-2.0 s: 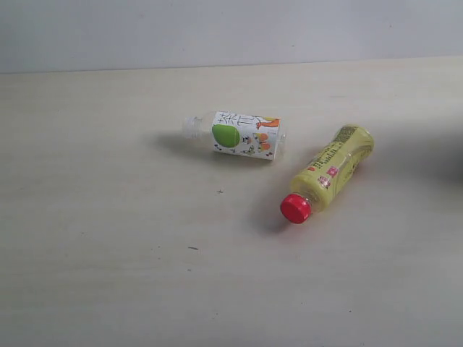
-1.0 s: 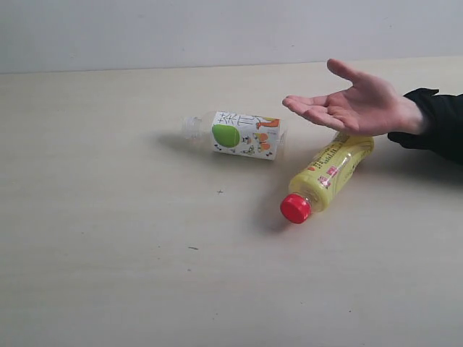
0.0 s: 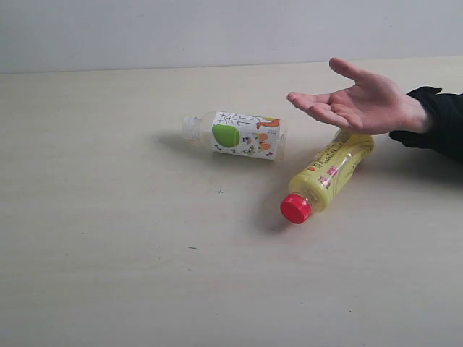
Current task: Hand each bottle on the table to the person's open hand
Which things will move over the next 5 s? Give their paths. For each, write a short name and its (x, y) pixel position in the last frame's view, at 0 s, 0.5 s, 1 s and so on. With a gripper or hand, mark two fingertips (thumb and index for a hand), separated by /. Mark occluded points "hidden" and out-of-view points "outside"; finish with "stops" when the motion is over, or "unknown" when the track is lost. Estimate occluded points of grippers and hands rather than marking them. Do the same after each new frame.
person's hand: (332, 62)/(290, 95) (332, 62)/(292, 94) (333, 60)/(293, 90) (334, 61)/(293, 91) (335, 66)/(295, 95) (337, 69)/(298, 101) (338, 71)/(299, 103) stops
robot's right gripper: outside outside outside outside outside outside (261, 76)/(261, 76) (224, 59)/(244, 26) (234, 103)/(247, 69) (238, 142)/(245, 105) (237, 153)/(242, 117)

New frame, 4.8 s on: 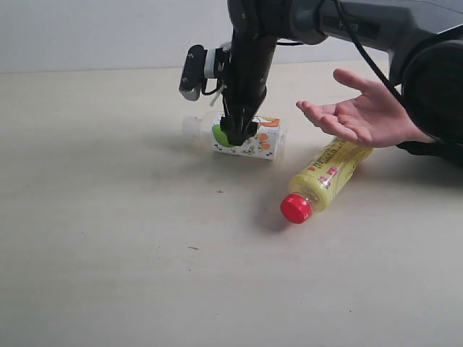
clear bottle with white fruit label: (236, 134) (236, 134) (237, 96) (237, 58) (330, 52) (413, 63) (370, 96) (365, 101) (360, 100) (356, 100) (361, 98)
person's hand: (336, 73)/(298, 104) (335, 73)/(297, 105) (335, 73)/(297, 105) (334, 74)/(297, 105) (335, 72)/(297, 104) (337, 69)/(297, 101) (341, 66)/(299, 95) (339, 68)/(297, 97) (338, 68)/(297, 96) (337, 67)/(297, 96) (344, 59)/(308, 90)
robot's right gripper: (235, 143)/(242, 106) (237, 156)/(242, 122) (238, 153)/(242, 125) (224, 84)/(245, 56) (286, 33)/(324, 12) (386, 75)/(431, 59) (339, 102)/(378, 92) (335, 106)/(374, 97) (328, 105)/(377, 93) (355, 50)/(410, 36) outside

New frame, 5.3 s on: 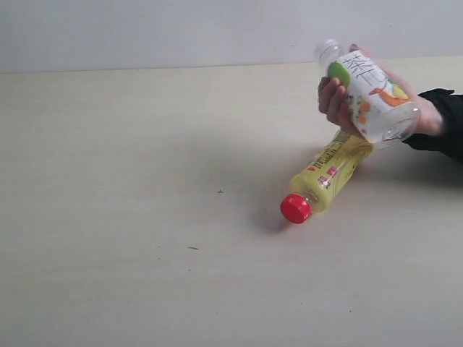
person's hand: (354, 46)/(323, 80) outside outside outside outside (411, 0)/(375, 0) (376, 25)/(336, 41) (346, 46)/(302, 77) stops
robot's right gripper: outside outside outside outside outside outside outside (397, 19)/(397, 19) outside outside outside

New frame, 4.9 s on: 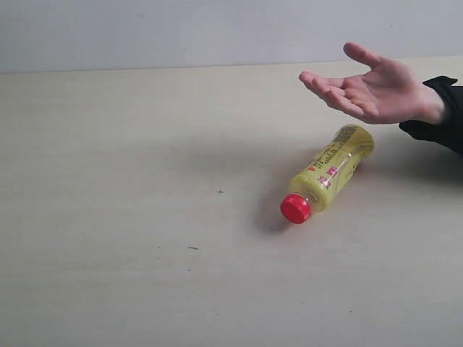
yellow bottle with red cap: (330, 172) (330, 172) (330, 172) (330, 172) (330, 172) (330, 172) (330, 172) (330, 172) (333, 170) (336, 167) (337, 163)
person's hand: (347, 47)/(302, 74) (347, 46)/(303, 73) (352, 39)/(310, 64) (358, 30)/(318, 53) (364, 22)/(325, 43) (368, 17)/(333, 40) (387, 1)/(352, 14) (395, 0)/(370, 2) (397, 0)/(374, 2) (400, 0)/(378, 2) (405, 0)/(383, 2)
robot's left gripper: outside outside outside outside (142, 107)/(152, 111) (304, 150)/(348, 185) (315, 151)/(359, 189) (310, 163)/(350, 200) (306, 176)/(344, 214) (309, 181)/(340, 211) (311, 175)/(341, 205)

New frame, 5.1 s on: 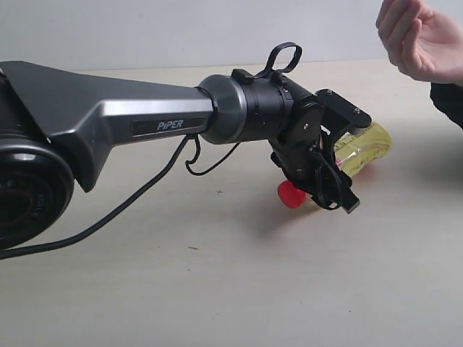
yellow bottle with red cap: (338, 162) (336, 164) (335, 166) (334, 168) (337, 164) (337, 162) (332, 133) (327, 85) (324, 50) (344, 43) (361, 61)
person's hand: (407, 0)/(383, 1) (413, 0)/(390, 0) (410, 0)/(387, 0) (409, 0)/(386, 0) (409, 0)/(386, 0) (410, 0)/(387, 0) (410, 0)/(387, 0) (407, 1)/(386, 2) (395, 10)/(374, 20) (386, 24)/(339, 61) (401, 17)/(350, 61)
robot's left gripper: (311, 174)/(342, 204) (309, 176)/(340, 206) (309, 176)/(339, 206) (308, 177)/(338, 208) (308, 180)/(338, 210) (312, 176)/(342, 206) (300, 151)/(331, 184) (287, 98)/(324, 134) (279, 72)/(326, 102) (316, 61)/(373, 78) (330, 96)/(389, 96)

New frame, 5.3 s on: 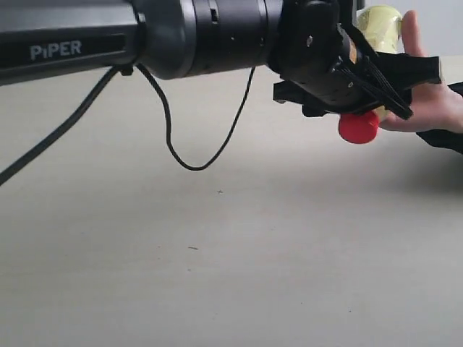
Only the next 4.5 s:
yellow bottle with red cap: (373, 72) (381, 96) (381, 97) (387, 92) (400, 83) (412, 79) (427, 42) hidden hidden hidden
person's hand: (410, 13)/(358, 61) (400, 34)/(358, 83) (393, 36)/(356, 85) (392, 32)/(355, 80) (403, 22)/(366, 56) (411, 17)/(366, 58) (425, 9)/(386, 56) outside outside outside
robot's left gripper: (356, 111)/(417, 107) (368, 140)/(427, 137) (363, 136)/(435, 140) (352, 107)/(435, 121) (332, 56)/(349, 60) (233, 103)/(234, 103) (120, 108)/(120, 108) outside outside outside

